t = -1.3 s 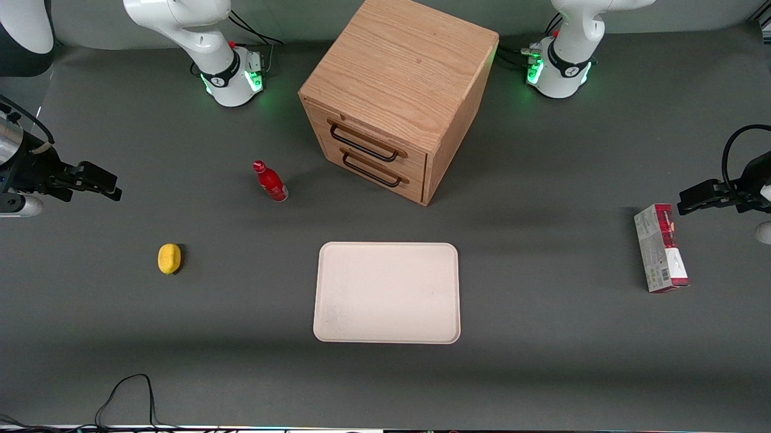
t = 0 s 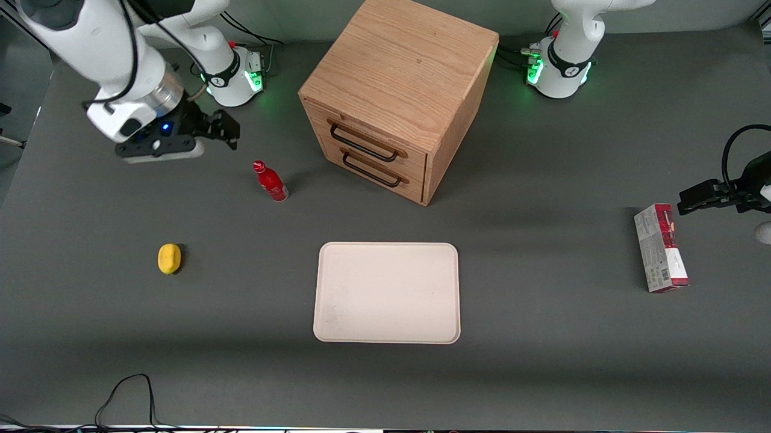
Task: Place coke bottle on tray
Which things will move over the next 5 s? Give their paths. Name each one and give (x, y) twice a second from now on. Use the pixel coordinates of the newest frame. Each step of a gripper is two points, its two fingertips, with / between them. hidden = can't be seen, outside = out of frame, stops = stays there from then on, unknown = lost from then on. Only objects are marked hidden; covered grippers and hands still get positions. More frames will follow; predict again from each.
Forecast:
red coke bottle: (271, 182) (271, 182) (271, 182) (271, 182) (271, 182) (271, 182) (266, 180) (252, 175) (222, 158) (249, 214) (281, 252)
gripper: (191, 150)/(234, 146) (213, 135)/(253, 131) (225, 151)/(261, 147) (239, 167)/(273, 164) (245, 172)/(278, 170) (249, 172)/(276, 171) (258, 173)/(269, 172) (237, 166)/(249, 165) (196, 137)/(211, 136) (227, 199)/(244, 198) (279, 233)/(295, 231)

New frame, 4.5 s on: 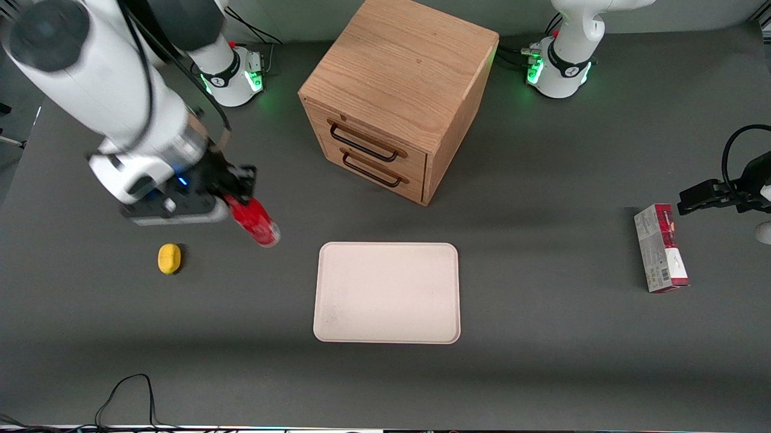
red coke bottle: (252, 219) (284, 255) (316, 291) (327, 304) stops
gripper: (232, 205)/(249, 204) (280, 235)/(296, 232) (302, 285)/(316, 284) (314, 298)/(327, 297) (314, 301)/(331, 300) (290, 295)/(330, 291) (236, 245)/(285, 241) (112, 225)/(162, 221) (67, 200)/(113, 197) stops

